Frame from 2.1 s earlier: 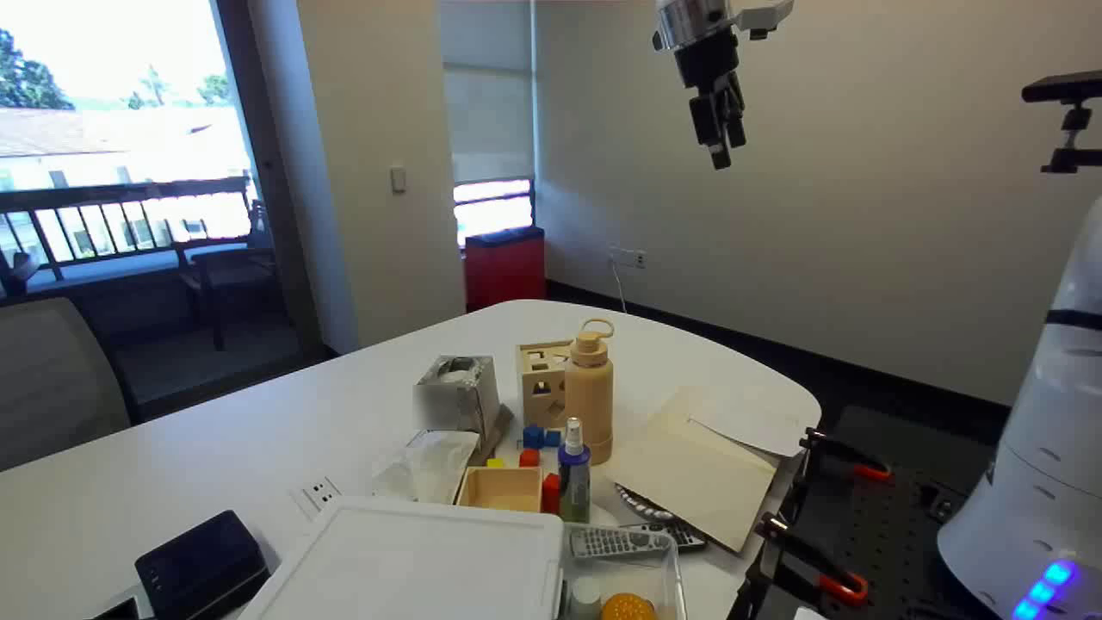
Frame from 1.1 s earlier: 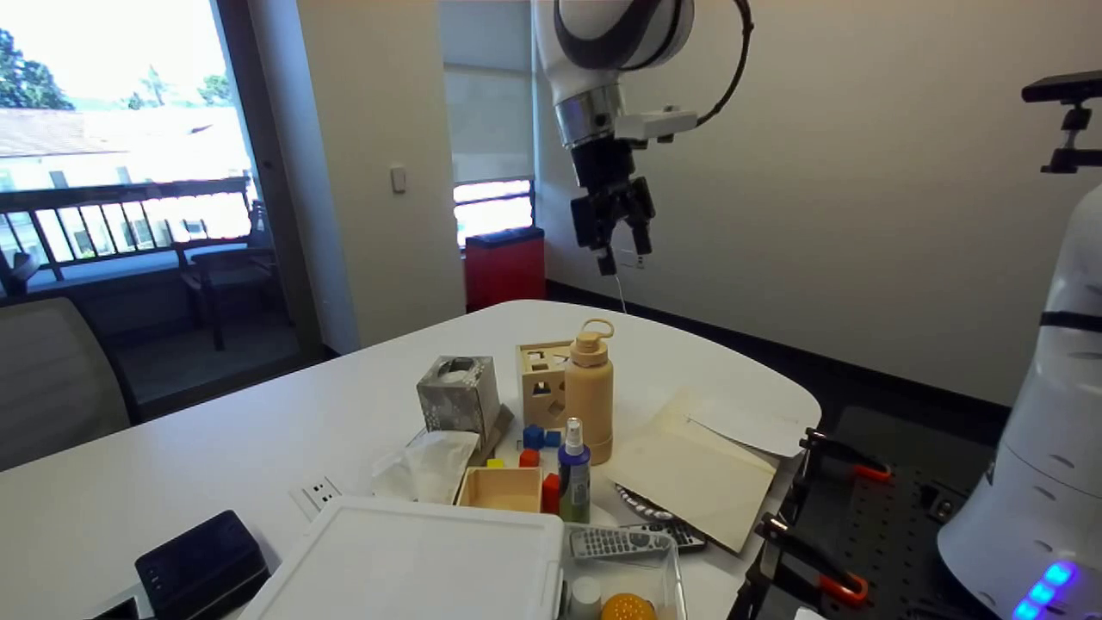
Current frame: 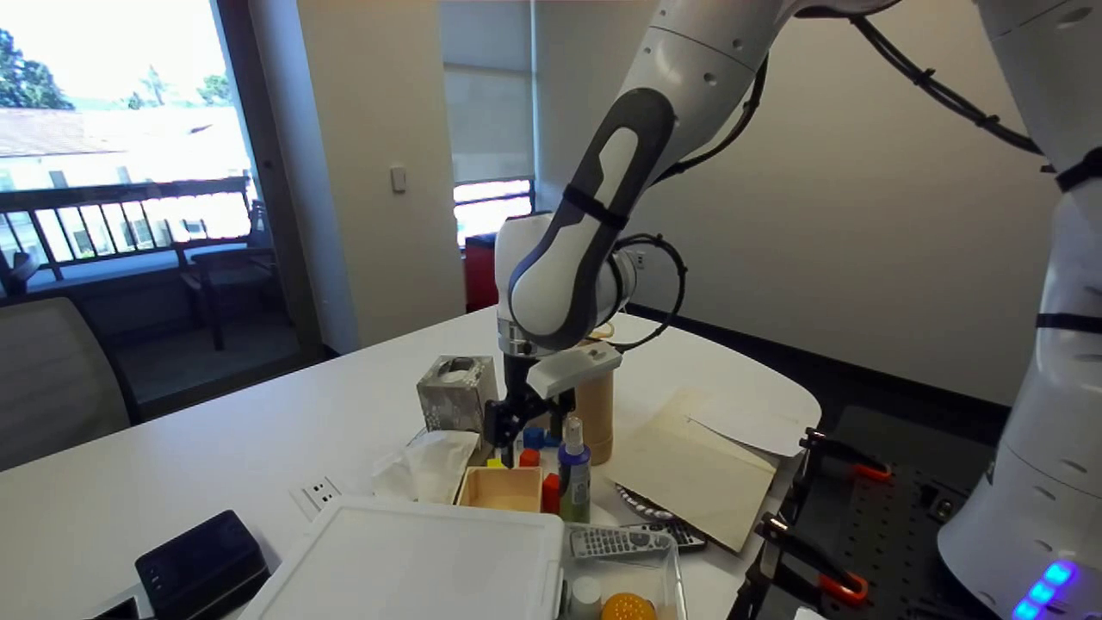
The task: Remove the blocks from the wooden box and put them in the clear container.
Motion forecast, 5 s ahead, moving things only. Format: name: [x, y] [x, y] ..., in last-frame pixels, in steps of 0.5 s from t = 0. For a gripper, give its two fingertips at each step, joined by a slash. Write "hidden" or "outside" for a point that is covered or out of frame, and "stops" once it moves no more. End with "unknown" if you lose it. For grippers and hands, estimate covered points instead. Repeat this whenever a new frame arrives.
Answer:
gripper: [553, 439]/[509, 462] [534, 462]/[489, 483] [520, 472]/[475, 492] [519, 488]/[474, 508] [525, 502]/[479, 524] [514, 501]/[467, 523] [504, 497]/[457, 517] [511, 506]/[464, 528] [506, 520]/[472, 536] [504, 517]/[471, 533] [494, 487]/[461, 501]

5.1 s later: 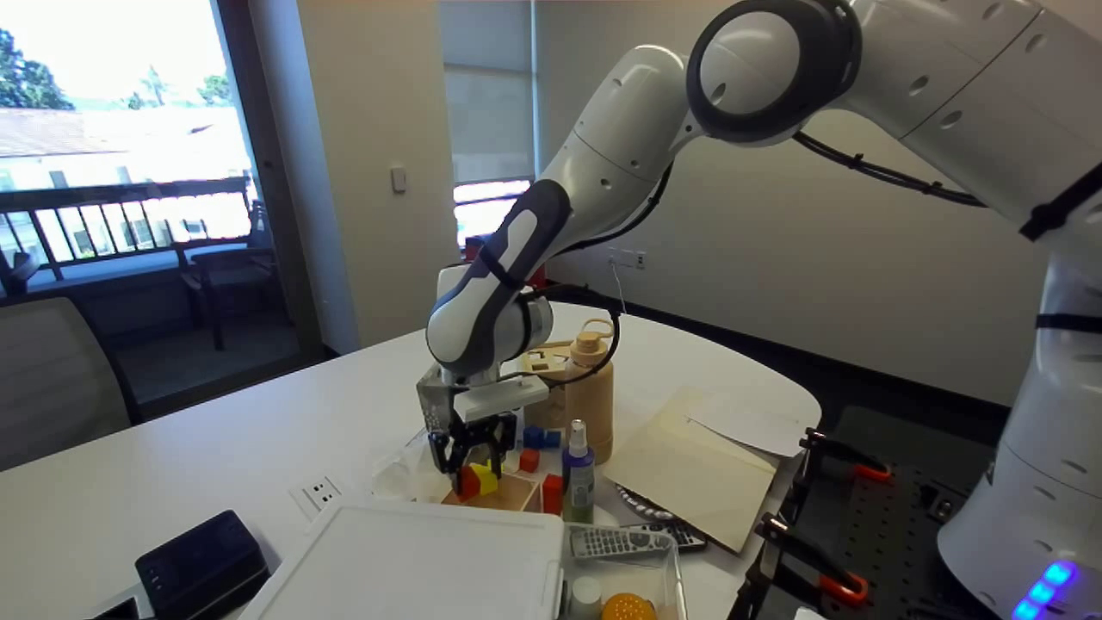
red block: [467, 484] [495, 467] [537, 460] [602, 486] [640, 524] [646, 546] hidden hidden hidden hidden hidden
yellow block: [482, 479] [515, 463] [561, 456] [626, 477] [664, 512] [662, 552] [639, 610] hidden hidden hidden hidden
gripper: [494, 477]/[460, 490] [517, 456]/[483, 470] [567, 449]/[533, 464] [629, 467]/[600, 484] [676, 510]/[653, 531] [661, 531]/[638, 552] [650, 528]/[618, 558] [619, 506]/[586, 535] [587, 456]/[566, 492] [562, 414]/[544, 452] [555, 386]/[536, 422]

